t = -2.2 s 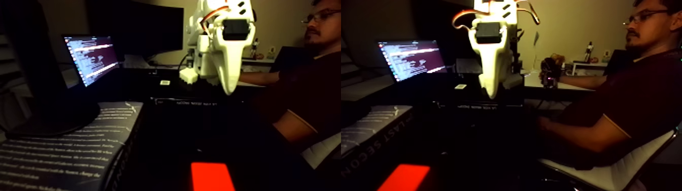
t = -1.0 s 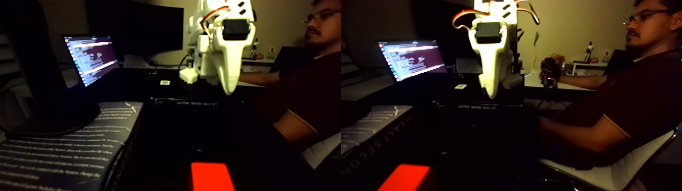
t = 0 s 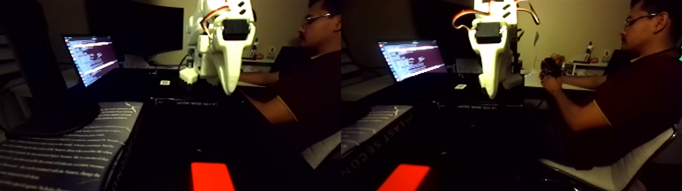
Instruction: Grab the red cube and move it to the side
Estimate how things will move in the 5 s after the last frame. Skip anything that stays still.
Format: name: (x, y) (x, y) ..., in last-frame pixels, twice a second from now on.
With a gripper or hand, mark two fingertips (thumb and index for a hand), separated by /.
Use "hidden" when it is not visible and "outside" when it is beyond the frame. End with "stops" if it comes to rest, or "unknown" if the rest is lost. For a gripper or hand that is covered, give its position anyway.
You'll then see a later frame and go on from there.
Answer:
white robot gripper: (225, 92)/(229, 94) (225, 92)/(229, 94) (225, 92)/(229, 94) (225, 92)/(229, 94) (225, 92)/(229, 94) (224, 92)/(228, 94) (223, 88)/(228, 89) (223, 82)/(228, 82) (216, 69)/(222, 70) (211, 86)/(216, 87) (207, 98)/(213, 100)
hand (nearer the camera) on the left: (548, 76)/(541, 76) (548, 73)/(541, 73) (548, 73)/(541, 73) (548, 73)/(541, 73) (548, 73)/(541, 73) (548, 71)/(542, 71) (550, 66)/(543, 66) (551, 59)/(545, 58) (550, 54)/(543, 53) stops

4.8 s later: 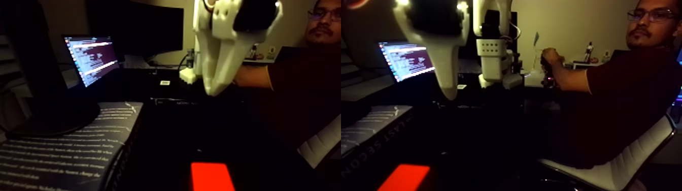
white robot gripper: (208, 94)/(213, 96) (206, 104)/(212, 106) (195, 102)/(213, 110) (205, 85)/(230, 91) (203, 119)/(245, 137) (194, 132)/(252, 154) (195, 129)/(256, 144) (186, 125)/(257, 140) (184, 141)/(267, 158) (185, 154)/(281, 171) (186, 168)/(294, 183)

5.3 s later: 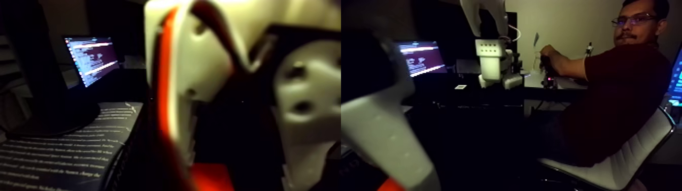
red cube: (213, 179) (213, 179) (213, 179) (213, 179) (213, 179) (208, 178) (210, 164) (161, 74) (123, 35) (100, 72) (93, 99)
white robot gripper: (186, 176)/(302, 190) (185, 178)/(300, 190) (184, 181)/(299, 190) (182, 184)/(287, 190) (181, 187)/(272, 190) (179, 184)/(241, 190) (180, 166)/(241, 176) (139, 76)/(188, 85) (108, 37)/(140, 46) (92, 75)/(103, 85) (89, 101)/(90, 111)

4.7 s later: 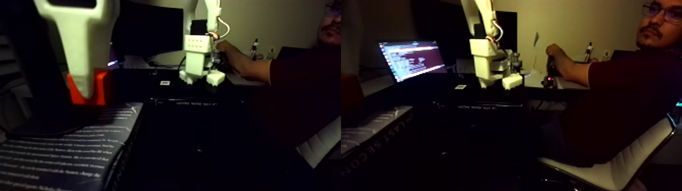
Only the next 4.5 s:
red cube: (91, 86) (95, 104) (100, 105) stops
white robot gripper: (85, 91)/(87, 100) (92, 105)/(92, 115) (97, 106)/(100, 119) (98, 107)/(111, 132) (113, 68)/(143, 77) (178, 27)/(195, 28) (192, 50)/(204, 51) (205, 72)/(213, 74) (216, 91)/(221, 93) (216, 91)/(221, 93)
hand (nearer the camera) on the left: (553, 48)/(547, 49) (553, 48)/(547, 49) (553, 48)/(547, 49) (553, 48)/(547, 49) (552, 49)/(545, 50) (551, 53)/(545, 53) (550, 61)/(544, 61) (549, 68)/(543, 68) (546, 76)/(539, 76) (530, 86)/(523, 89)

